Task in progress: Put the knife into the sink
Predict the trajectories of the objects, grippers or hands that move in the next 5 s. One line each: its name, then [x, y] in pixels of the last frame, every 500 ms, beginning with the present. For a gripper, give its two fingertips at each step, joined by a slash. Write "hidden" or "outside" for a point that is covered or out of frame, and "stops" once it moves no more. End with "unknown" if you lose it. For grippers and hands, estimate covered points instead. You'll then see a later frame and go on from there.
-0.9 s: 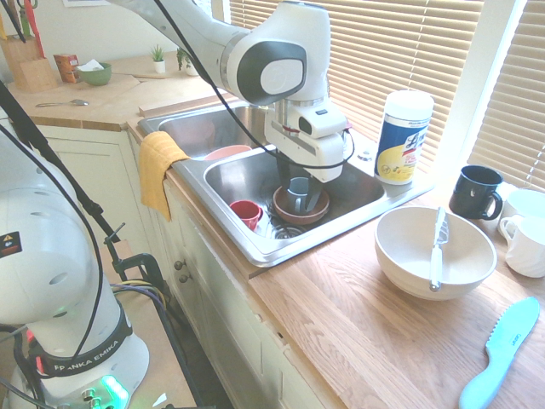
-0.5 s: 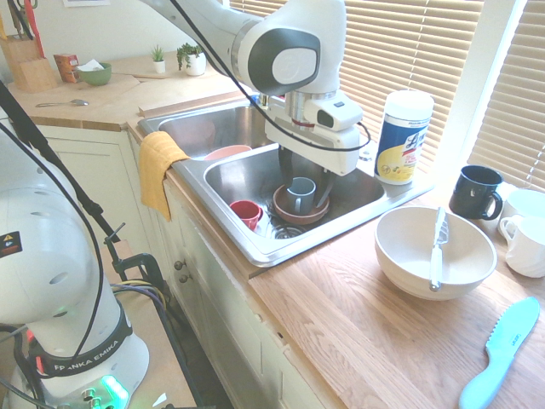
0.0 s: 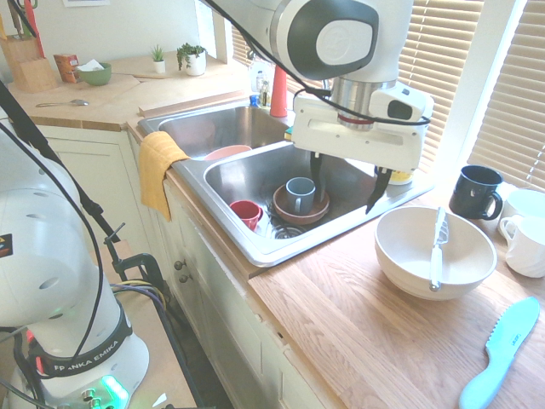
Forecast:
white and silver knife: [439, 247] [439, 247] [439, 247] [439, 247] [437, 248] [429, 237] [411, 200] [364, 168] [314, 170] [304, 195] [308, 220]
gripper: [377, 209]/[332, 198] [445, 230]/[393, 216] [455, 260]/[402, 243] [449, 271]/[402, 254] [441, 271]/[415, 261] [435, 270]/[425, 266] [431, 226]/[426, 223] [355, 175]/[353, 173] [303, 174]/[301, 172] [287, 207]/[286, 205] [296, 229]/[294, 228]

